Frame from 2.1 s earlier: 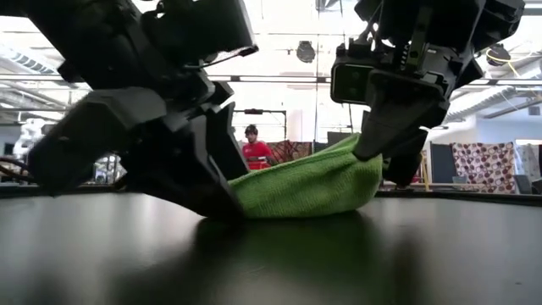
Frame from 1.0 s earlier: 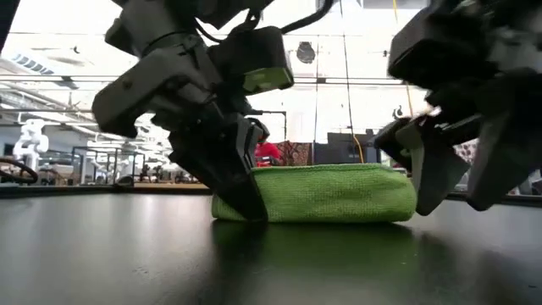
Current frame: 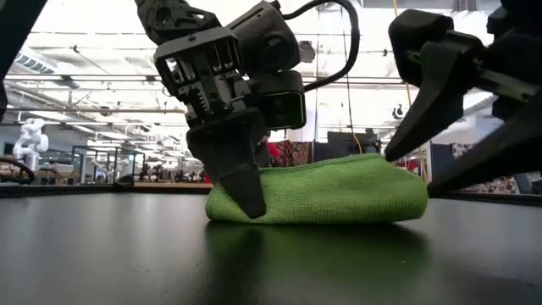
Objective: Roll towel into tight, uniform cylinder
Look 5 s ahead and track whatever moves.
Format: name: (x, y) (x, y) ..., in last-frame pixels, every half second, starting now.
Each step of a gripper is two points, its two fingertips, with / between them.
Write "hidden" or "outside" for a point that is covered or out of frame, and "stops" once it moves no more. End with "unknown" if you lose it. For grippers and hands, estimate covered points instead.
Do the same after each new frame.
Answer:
green towel: (318, 191) (310, 191) (308, 192) (300, 195) (298, 202) (305, 204) stops
left gripper: (257, 216)/(259, 202) (246, 215)/(251, 202) (248, 210)/(252, 198) (249, 202)/(254, 190) (243, 194)/(252, 184) (221, 150)/(254, 151) (200, 180)/(246, 158) (212, 217)/(243, 178) (216, 206)/(237, 168) (198, 199)/(234, 155) (194, 203)/(233, 159)
right gripper: (429, 191)/(389, 158) (418, 174)/(379, 133) (419, 207)/(377, 166) (408, 227)/(377, 195) (406, 229)/(396, 215) (432, 233)/(418, 216) (433, 232)/(417, 214) (422, 227)/(407, 209) stops

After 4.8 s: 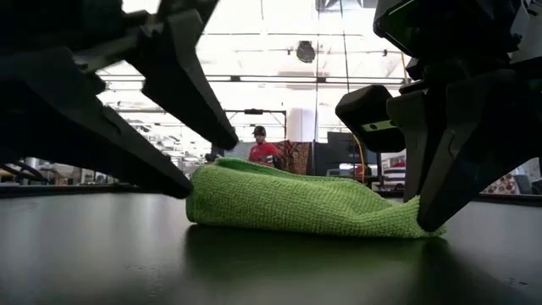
green towel: (307, 202) (311, 209) (317, 213) (324, 209) (335, 197) (337, 188) (325, 184) (319, 181) (320, 183) (336, 172) (356, 162)
left gripper: (186, 195)/(232, 147) (205, 216)/(235, 175) (221, 230)/(233, 201) (221, 227)/(225, 208) (226, 194)/(231, 183) (231, 170)/(236, 164) (234, 174)/(240, 167) (241, 171)/(246, 164) (246, 163)/(249, 158) (247, 136)/(241, 145) (254, 112)/(234, 137)
right gripper: (426, 227)/(410, 209) (426, 228)/(410, 209) (427, 228)/(411, 209) (448, 214)/(428, 199) (480, 202)/(454, 188) (479, 197)/(452, 184) (433, 159)/(416, 150) (418, 123)/(406, 131) (435, 100)/(422, 134) (484, 91)/(436, 130) (533, 117)/(459, 135)

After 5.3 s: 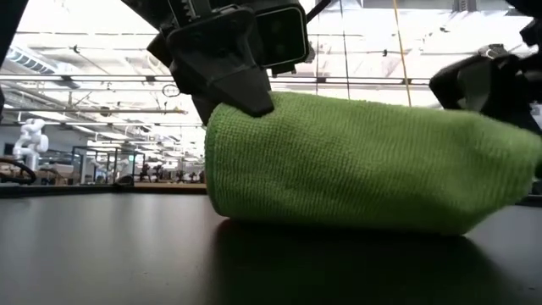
green towel: (362, 163) (371, 170) (370, 177) (351, 188) (310, 200) (311, 204) (312, 204) (306, 202) (310, 201) (315, 200) (322, 199)
left gripper: (264, 114)/(237, 141) (273, 125)/(239, 150) (276, 133)/(241, 155) (246, 157)/(232, 166) (203, 201)/(208, 189) (183, 193)/(202, 186) (133, 98)/(196, 120) (103, 174)/(192, 141) (145, 212)/(205, 174) (200, 226)/(219, 201) (207, 229)/(213, 206)
right gripper: (540, 157)/(483, 148) (540, 183)/(493, 165) (525, 191)/(468, 169) (479, 222)/(471, 191) (428, 207)/(411, 187) (426, 219)/(397, 196) (426, 221)/(395, 198) (419, 216)/(393, 196) (411, 208)/(390, 189) (404, 199)/(386, 183) (484, 145)/(434, 190)

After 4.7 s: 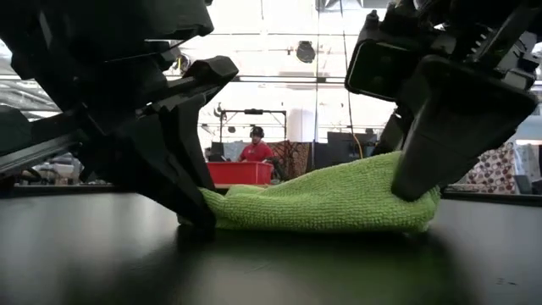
green towel: (315, 199) (327, 198) (346, 202) (355, 187) (363, 177) (357, 173) (330, 191) (315, 208) (317, 210) (321, 210) (325, 208)
left gripper: (209, 227)/(215, 203) (205, 230)/(212, 208) (230, 212)/(235, 198) (253, 183)/(257, 174) (262, 162)/(266, 158) (258, 155)/(263, 153) (220, 168)/(235, 162) (181, 202)/(203, 187) (160, 209)/(194, 190) (149, 199)/(194, 179) (143, 178)/(198, 149)
right gripper: (402, 197)/(385, 181) (538, 110)/(466, 197) (529, 140)/(445, 125) (515, 163)/(426, 132) (496, 193)/(434, 148) (455, 194)/(446, 161) (449, 236)/(442, 200) (452, 241)/(420, 212) (456, 241)/(418, 212) (462, 241)/(418, 212) (464, 240)/(419, 211)

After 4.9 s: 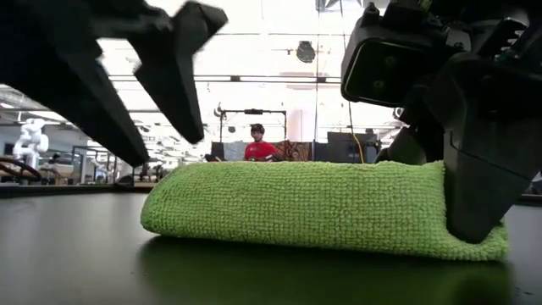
green towel: (325, 208) (322, 208) (338, 203) (357, 183) (363, 183) (366, 188) (366, 180) (355, 181) (338, 185) (318, 182) (302, 180)
left gripper: (142, 164)/(197, 142) (145, 231)/(202, 175) (200, 234)/(220, 198) (218, 232)/(226, 207) (230, 214)/(237, 195) (244, 192)/(249, 179) (254, 155)/(249, 157) (240, 132)/(238, 141) (222, 116)/(229, 119) (211, 95)/(220, 90) (151, 63)/(212, 80)
right gripper: (466, 241)/(420, 212) (457, 236)/(414, 209) (446, 220)/(398, 195) (475, 101)/(396, 145) (504, 101)/(425, 128) (531, 138)/(460, 120) (515, 176)/(454, 134) (517, 218)/(478, 178) (521, 218)/(482, 191) (506, 188)/(445, 177) (491, 162)/(414, 165)

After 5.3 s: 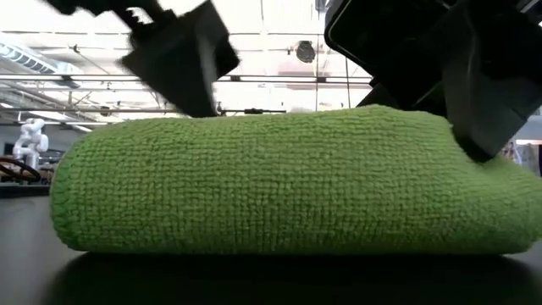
green towel: (298, 183) (294, 200) (307, 191) (305, 191) (306, 194) (302, 196) (297, 198) (294, 203) (296, 217) (294, 208) (291, 199)
left gripper: (0, 17)/(207, 120) (40, 179)/(178, 194) (140, 223)/(188, 199) (135, 226)/(186, 201) (152, 223)/(193, 201) (157, 223)/(196, 202) (158, 222)/(197, 202) (163, 223)/(200, 202) (181, 225)/(212, 203) (215, 218)/(234, 200) (249, 211)/(256, 197)
right gripper: (478, 159)/(410, 164) (466, 139)/(388, 162) (470, 93)/(383, 149) (489, 100)/(377, 146) (466, 65)/(368, 102) (463, 93)/(362, 110) (466, 136)/(358, 131) (457, 184)/(360, 158) (406, 246)/(391, 208) (366, 228)/(357, 201) (325, 211)/(324, 195)

